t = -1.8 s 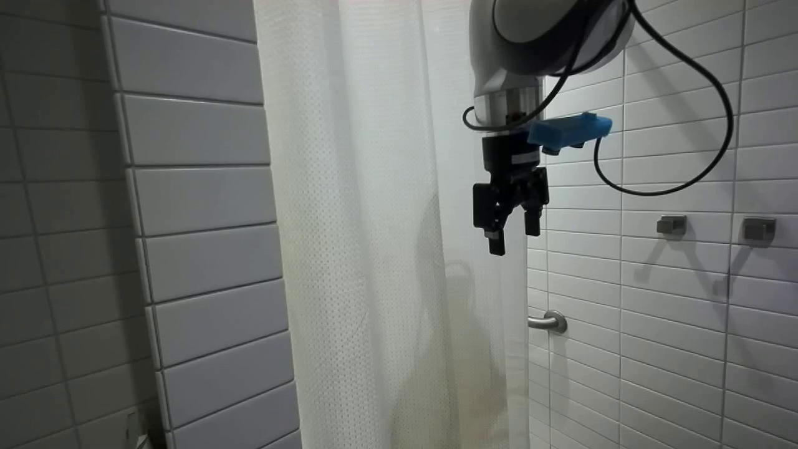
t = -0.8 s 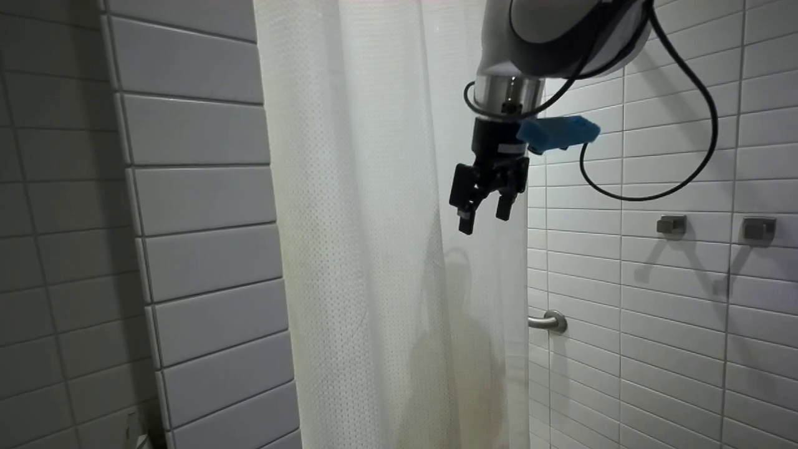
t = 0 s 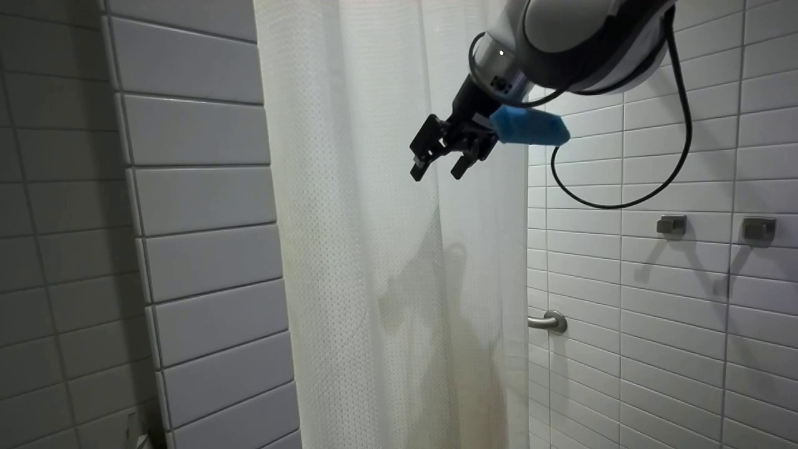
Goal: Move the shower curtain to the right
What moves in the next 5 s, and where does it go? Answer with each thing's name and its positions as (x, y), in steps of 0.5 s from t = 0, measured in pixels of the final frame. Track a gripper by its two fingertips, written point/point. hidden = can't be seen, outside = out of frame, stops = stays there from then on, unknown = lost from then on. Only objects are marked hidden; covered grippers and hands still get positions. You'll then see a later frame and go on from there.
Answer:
robot gripper: (416, 178)/(455, 177) (404, 138)/(446, 143) (387, 94)/(432, 108) (357, 56)/(408, 77) (339, 7)/(394, 25) outside outside outside outside outside outside

